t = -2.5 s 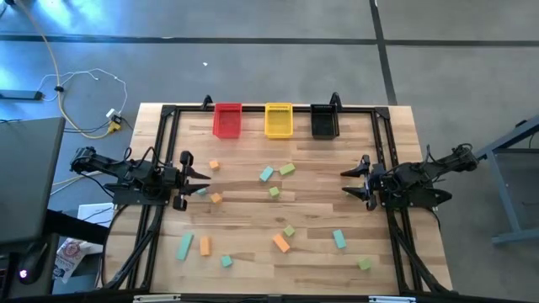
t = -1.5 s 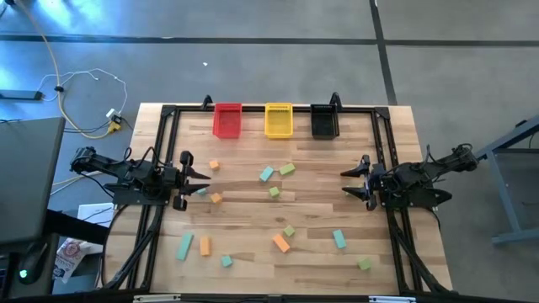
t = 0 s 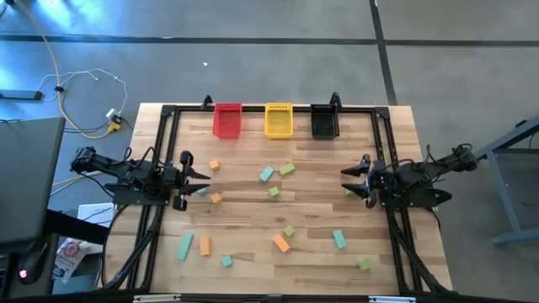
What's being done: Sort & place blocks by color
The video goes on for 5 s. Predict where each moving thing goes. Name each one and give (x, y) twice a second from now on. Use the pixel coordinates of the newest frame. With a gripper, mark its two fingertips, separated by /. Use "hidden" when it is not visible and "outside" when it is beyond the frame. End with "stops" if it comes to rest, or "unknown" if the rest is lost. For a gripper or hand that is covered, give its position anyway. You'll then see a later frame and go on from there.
robot's left gripper: (211, 180)/(210, 185) (211, 180)/(210, 185) (210, 179)/(210, 185) (211, 177)/(210, 182) (211, 172)/(211, 177) stops
robot's right gripper: (342, 184)/(341, 173) (344, 172)/(344, 161) (351, 158)/(354, 147) (357, 149)/(362, 140) (351, 164)/(356, 153) (351, 186)/(355, 174) (353, 195)/(354, 182) (355, 196)/(356, 184) (355, 194)/(355, 182) (353, 193)/(353, 188) (353, 194)/(354, 194)

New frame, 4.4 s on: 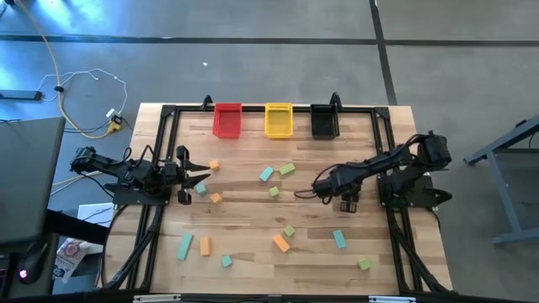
robot's left gripper: (210, 169)/(211, 175) (210, 169)/(211, 174) (210, 169)/(211, 174) (209, 160)/(210, 165) (209, 160)/(210, 165) (209, 160)/(210, 165) (209, 160)/(210, 165) (207, 157)/(210, 164) (203, 147)/(207, 157) (208, 149)/(214, 158) (213, 153)/(218, 161)
robot's right gripper: (354, 193)/(354, 187) (353, 194)/(353, 193) (349, 194)/(349, 194) (326, 171)/(326, 171) (316, 124)/(316, 124) (320, 118)/(320, 118) (323, 124)/(326, 122) (322, 115)/(326, 111) (314, 107)/(317, 102) (300, 126)/(303, 121) (295, 137)/(296, 132)

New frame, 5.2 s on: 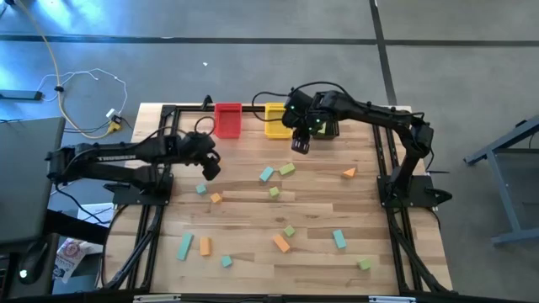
robot's left gripper: (213, 152)/(219, 160) (211, 158)/(216, 166) (210, 162)/(215, 170) (213, 164)/(216, 171) (220, 161)/(222, 165) (228, 132)/(231, 136) (222, 122)/(225, 125) (223, 123)/(227, 127) (221, 122)/(229, 128) (226, 121)/(232, 129) (221, 128)/(227, 136)
robot's right gripper: (294, 139)/(295, 134) (294, 140)/(295, 134) (294, 140)/(295, 134) (294, 140)/(295, 134) (294, 140)/(295, 134) (287, 135)/(288, 130) (278, 136)/(279, 131) (275, 158)/(275, 152) (272, 164)/(270, 158) (272, 165)/(268, 156) (274, 171)/(268, 163)

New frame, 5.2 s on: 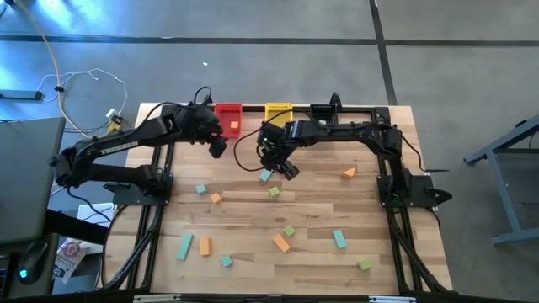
teal rectangular block: (266, 173) (266, 173) (266, 173) (267, 153) (268, 133) (269, 120) hidden hidden hidden (281, 128) (281, 128)
robot's left gripper: (221, 131)/(228, 139) (224, 136)/(230, 145) (223, 138)/(229, 147) (223, 139)/(228, 148) (224, 143)/(229, 152) (221, 150)/(226, 160) (211, 158)/(217, 167) (210, 170)/(216, 179) (211, 178)/(217, 187) (213, 187)/(219, 196) (215, 190)/(221, 200)
robot's right gripper: (272, 172)/(266, 164) (271, 176)/(265, 168) (271, 179)/(266, 171) (271, 176)/(270, 173) (271, 148)/(270, 144) (278, 115)/(279, 112) (281, 120)/(282, 117) (280, 121)/(283, 114) (278, 117)/(281, 110) (271, 111)/(274, 104) (273, 114)/(276, 108)

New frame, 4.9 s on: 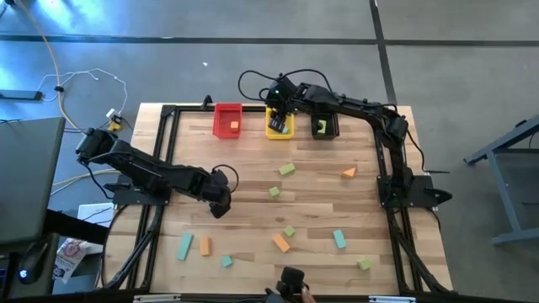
robot's left gripper: (215, 190)/(221, 199) (214, 193)/(220, 202) (216, 195)/(219, 200) (219, 186)/(222, 191) (222, 148)/(225, 152) (224, 124)/(229, 127) (221, 122)/(225, 125) (221, 121)/(225, 125) (222, 119)/(228, 125) (224, 121)/(230, 127) (224, 124)/(230, 131)
robot's right gripper: (272, 114)/(275, 107) (274, 115)/(277, 109) (281, 124)/(283, 117) (285, 142)/(285, 135) (291, 153)/(291, 145) (289, 162)/(288, 155) (292, 171)/(291, 165) (286, 174)/(285, 167) stops

